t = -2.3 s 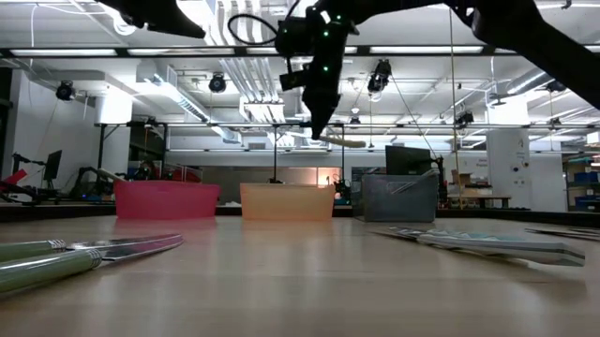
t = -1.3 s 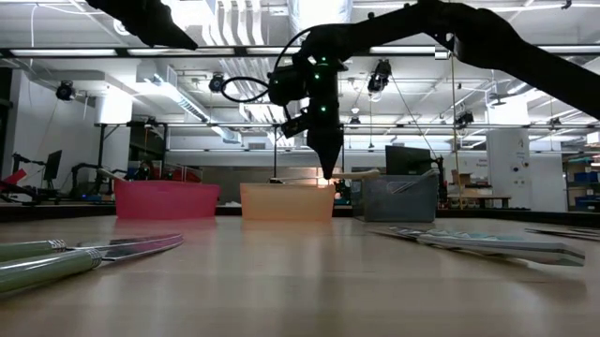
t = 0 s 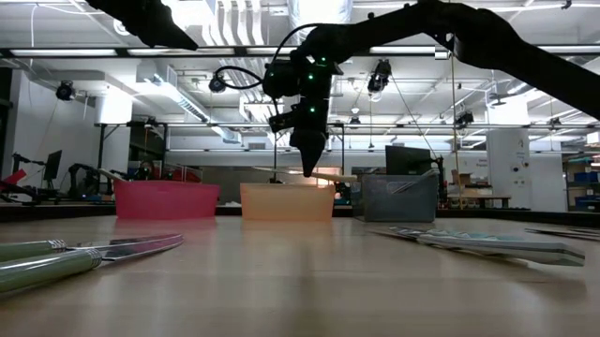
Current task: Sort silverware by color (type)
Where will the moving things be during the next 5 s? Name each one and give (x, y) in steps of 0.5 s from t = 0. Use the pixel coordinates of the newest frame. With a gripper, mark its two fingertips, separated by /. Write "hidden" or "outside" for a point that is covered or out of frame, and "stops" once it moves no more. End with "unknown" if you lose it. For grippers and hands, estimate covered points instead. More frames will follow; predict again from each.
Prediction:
cream-handled knife: (306, 174) (306, 190) (302, 196) stops
robot's left gripper: (189, 43)/(193, 47) (189, 43)/(193, 47) (189, 43)/(193, 47) (188, 47)/(192, 50) (179, 78)/(183, 77) (175, 86)/(177, 80) (146, 117)/(151, 103) (55, 94)/(68, 73) (49, 120)/(61, 108) (34, 132)/(45, 123) (42, 181)/(61, 174)
robot's right gripper: (303, 177)/(303, 176) (301, 177)/(302, 175) (302, 168)/(303, 166) (291, 126)/(292, 126) (280, 107)/(280, 108) (285, 102)/(285, 102) (304, 68)/(305, 69) (334, 74)/(334, 74) (342, 77)/(342, 77) (344, 83)/(344, 84) (345, 85)/(345, 86)

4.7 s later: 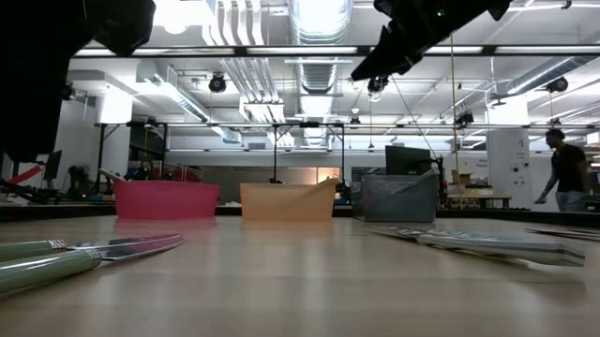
green-handled knife: (79, 246) (79, 246) (79, 246) (80, 246) (84, 244) (85, 227) (85, 206) (86, 185) (82, 135) (103, 116) (126, 112)
robot's left gripper: (30, 153)/(45, 146) (45, 196)/(66, 187) (44, 213)/(63, 207) (32, 244)/(53, 245) (32, 239)/(49, 244) (41, 240)/(43, 241) (48, 234)/(50, 234) (57, 188)/(59, 188) (64, 127)/(66, 126) (113, 102)/(114, 102) (142, 117)/(143, 117)

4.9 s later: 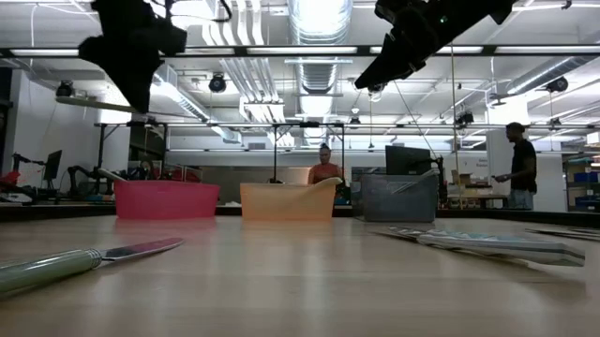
green-handled knife: (125, 109) (132, 123) (140, 138) (145, 147) (148, 148) (142, 149) (137, 156) (142, 166) (145, 172) stops
robot's left gripper: (140, 112)/(141, 112) (131, 135)/(132, 135) (150, 140)/(151, 141) (142, 145)/(142, 145) (150, 145)/(150, 145) (143, 148)/(144, 148) (140, 158)/(140, 159) (144, 167)/(144, 168) (144, 173)/(144, 174) (148, 175)/(149, 175) (150, 175)/(151, 176)

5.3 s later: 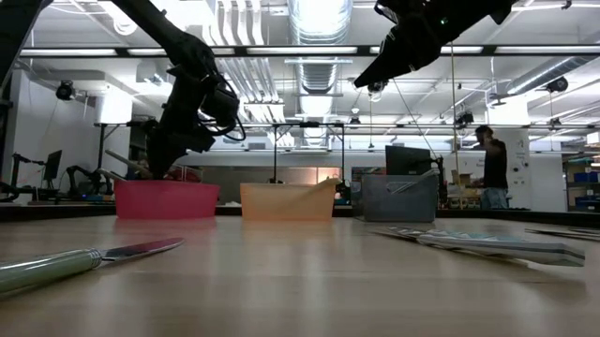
green-handled knife: (150, 175) (147, 189) stops
robot's left gripper: (151, 175)/(153, 176) (152, 173)/(154, 174) (219, 128)/(222, 128) (204, 115)/(203, 114) (195, 120)/(193, 118) (208, 102)/(206, 101) (211, 98)/(208, 97) (210, 100)/(207, 99) (215, 79)/(212, 79) (223, 48)/(221, 50) (224, 56)/(221, 58)
robot's right gripper: (348, 92)/(348, 92) (348, 92)/(348, 92) (347, 92)/(348, 92) (355, 117)/(356, 118) (339, 90)/(341, 92) (329, 52)/(330, 55) (302, 50)/(303, 54) (317, 98)/(320, 102) (396, 136)/(399, 139) (408, 141)/(415, 144) (405, 141)/(420, 151)

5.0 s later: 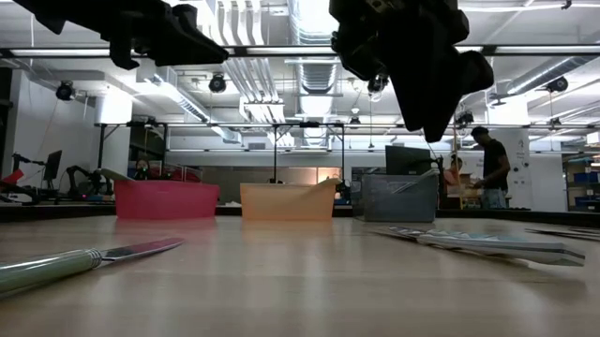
robot's left gripper: (224, 56)/(221, 58) (224, 57)/(221, 59) (215, 56)/(211, 58) (195, 48)/(191, 48) (180, 34)/(176, 34) (159, 59)/(151, 56) (156, 85)/(148, 83) (150, 93)/(141, 91) (146, 81)/(137, 79) (138, 89)/(129, 86) (138, 92)/(129, 90)
robot's right gripper: (405, 141)/(420, 151) (405, 156)/(418, 162) (425, 175)/(438, 178) (439, 188)/(451, 190) (436, 189)/(447, 190) (431, 194)/(443, 195) (435, 243)/(448, 242) (439, 249)/(452, 247) (434, 244)/(447, 242) (433, 232)/(448, 233) (442, 234)/(456, 232)

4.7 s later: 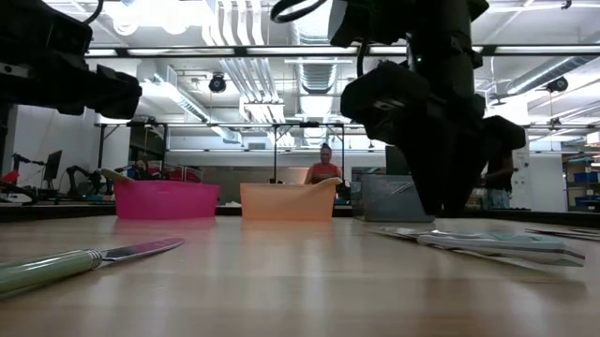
silver knife: (474, 237) (477, 237) (481, 237) (457, 211) (394, 148) (364, 107) (396, 125) (407, 148) (416, 157) (418, 163) (415, 164)
robot's right gripper: (422, 222)/(438, 225) (443, 247)/(457, 244) (440, 268)/(447, 266) (432, 237)/(433, 237) (358, 142)/(359, 143) (341, 111)/(342, 112) (376, 132)/(377, 132) (403, 152)/(404, 153) (406, 166)/(406, 166) (405, 172)/(406, 172) (404, 172)/(404, 172)

